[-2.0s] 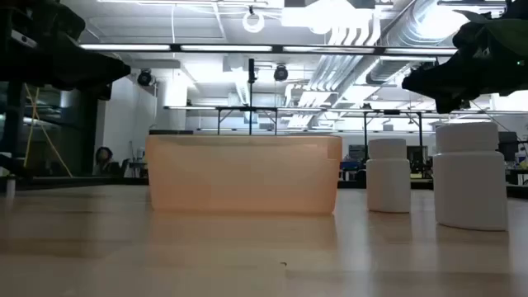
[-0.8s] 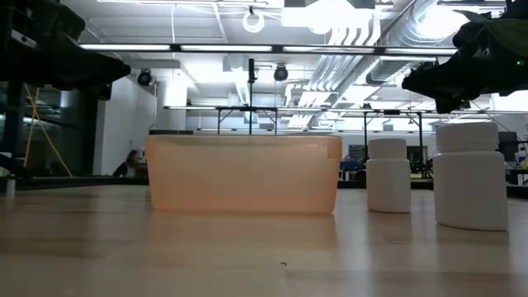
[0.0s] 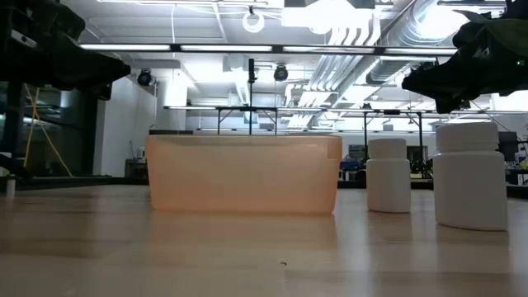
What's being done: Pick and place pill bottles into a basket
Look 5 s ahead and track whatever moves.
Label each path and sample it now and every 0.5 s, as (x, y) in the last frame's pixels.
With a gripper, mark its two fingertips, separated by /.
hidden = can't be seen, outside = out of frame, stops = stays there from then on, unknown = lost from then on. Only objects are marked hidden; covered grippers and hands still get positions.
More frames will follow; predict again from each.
robot's left gripper: (131, 72)/(122, 65) (131, 71)/(122, 65) (131, 71)/(122, 65) (131, 71)/(122, 65) (131, 71)/(122, 66) (131, 71)/(122, 66) (138, 74)/(133, 70) (139, 68)/(134, 63) (139, 58)/(135, 55) stops
robot's right gripper: (405, 82)/(403, 85) (405, 82)/(403, 85) (405, 82)/(403, 85) (405, 82)/(403, 85) (405, 82)/(403, 85) (403, 59)/(401, 62) (374, 28)/(371, 38) (362, 23)/(360, 36) (362, 37)/(356, 58) (357, 78)/(350, 96) (372, 127)/(361, 138)

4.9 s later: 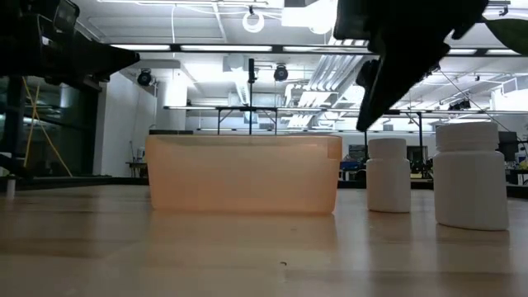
white pill bottle: (389, 176) (389, 176) (389, 176) (392, 173) (398, 162) (308, 100) (286, 147) (290, 155) (293, 164) (296, 171) (296, 171)
robot's right gripper: (367, 116)/(357, 129) (383, 142)/(371, 148) (381, 154)/(370, 158) (385, 155)/(377, 159) (388, 138)/(384, 147) (296, 52)/(296, 63) (283, 124)/(282, 132) (286, 130)/(285, 139) (285, 127)/(285, 141) (326, 39)/(327, 66) (434, 70)/(420, 97)

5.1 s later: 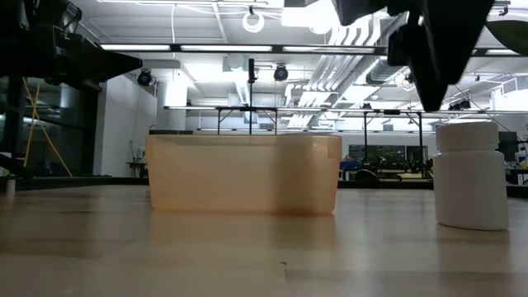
white pill bottle: (469, 177) (469, 177) (469, 177) (465, 177) (443, 151) (339, 100) (292, 118) hidden hidden hidden hidden
robot's right gripper: (450, 82)/(433, 109) (439, 100)/(423, 120) (472, 138)/(447, 152) (468, 144)/(445, 151) (454, 127)/(440, 137) (323, 43)/(319, 56) (293, 104)/(291, 112) (293, 130)/(290, 138) (288, 129)/(285, 137) (287, 79)/(284, 85) (351, 40)/(349, 44)

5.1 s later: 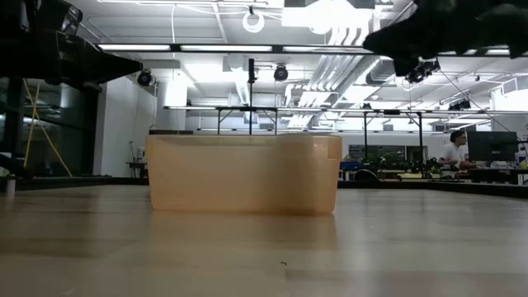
robot's left gripper: (142, 67)/(140, 66) (142, 68)/(140, 66) (142, 68)/(140, 67) (142, 76)/(139, 75) (142, 76)/(139, 74) (142, 75)/(139, 74) (140, 63)/(135, 60) (145, 57)/(140, 47) (168, 89)/(168, 84) (184, 109)/(187, 110) (168, 140)/(173, 141)
robot's right gripper: (364, 38)/(362, 42) (380, 30)/(379, 32) (368, 51)/(368, 51) (388, 49)/(388, 49) (403, 62)/(403, 62) (405, 58)/(405, 58) (408, 66)/(408, 66) (408, 68)/(408, 68) (408, 69)/(408, 69) (409, 72)/(408, 72) (407, 76)/(406, 76)

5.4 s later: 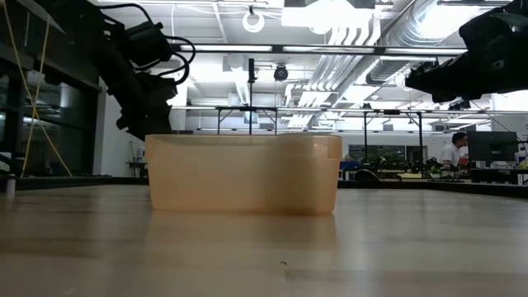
robot's left gripper: (163, 150)/(175, 146) (153, 157)/(170, 151) (152, 161)/(169, 155) (156, 169)/(173, 165) (161, 167)/(178, 165) (163, 168)/(176, 166) (165, 167)/(174, 166) (195, 141)/(202, 137) (221, 114)/(225, 107) (230, 144)/(236, 140) (232, 158)/(239, 154)

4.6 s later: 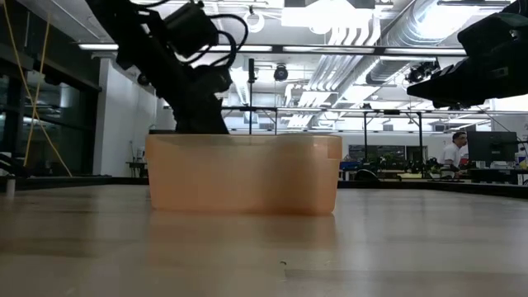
robot's left gripper: (229, 150)/(235, 147) (232, 158)/(239, 154) (211, 108)/(211, 100) (32, 76)/(36, 51) outside outside outside outside outside outside outside

